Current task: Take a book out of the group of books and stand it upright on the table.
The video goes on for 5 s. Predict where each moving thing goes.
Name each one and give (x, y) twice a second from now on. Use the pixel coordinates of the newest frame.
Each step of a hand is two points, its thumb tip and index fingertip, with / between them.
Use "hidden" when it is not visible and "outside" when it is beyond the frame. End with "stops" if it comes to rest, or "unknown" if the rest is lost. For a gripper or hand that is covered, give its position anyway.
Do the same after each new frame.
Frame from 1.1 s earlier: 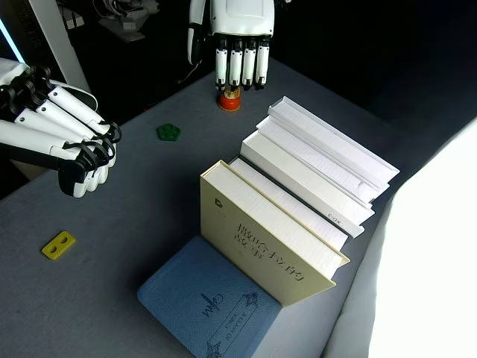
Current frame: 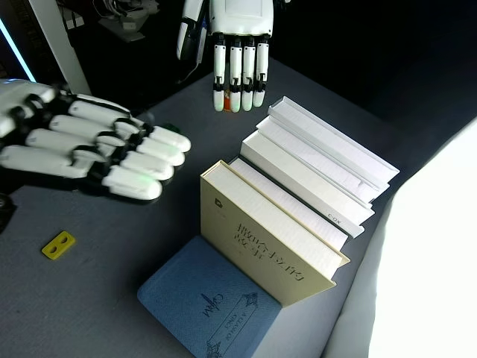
black-covered book: (276, 221) (276, 221) (276, 221) (274, 220) (275, 219) (277, 221) (268, 220) (254, 218) (239, 215) (235, 218) (237, 221)
beige hardcover book with Chinese title: (266, 234) (266, 234) (266, 234) (265, 236) (266, 234) (266, 235) (262, 238) (256, 243) (251, 247) (252, 245) (257, 240)
left robot hand: (139, 122)/(187, 145) (188, 122)/(249, 145) (201, 122)/(267, 142) (193, 117)/(259, 146) (170, 106)/(231, 135) (183, 114)/(247, 146) (178, 124)/(241, 157) (147, 130)/(204, 160) (116, 135)/(166, 163) (119, 151)/(163, 172) (117, 149)/(159, 174)

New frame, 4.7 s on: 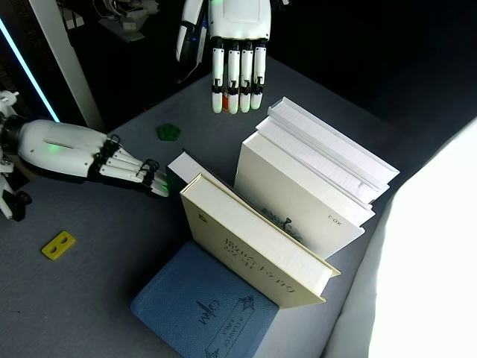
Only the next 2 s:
beige hardcover book with Chinese title: (254, 243) (259, 238) (262, 235) stops
left robot hand: (125, 159)/(166, 177) (111, 142)/(155, 172) (83, 137)/(112, 184) (45, 154)/(40, 208) (32, 167)/(12, 211)
right robot hand: (180, 60)/(217, 112) (178, 60)/(215, 112) (179, 61)/(216, 107) (184, 61)/(221, 92) (184, 62)/(221, 81)

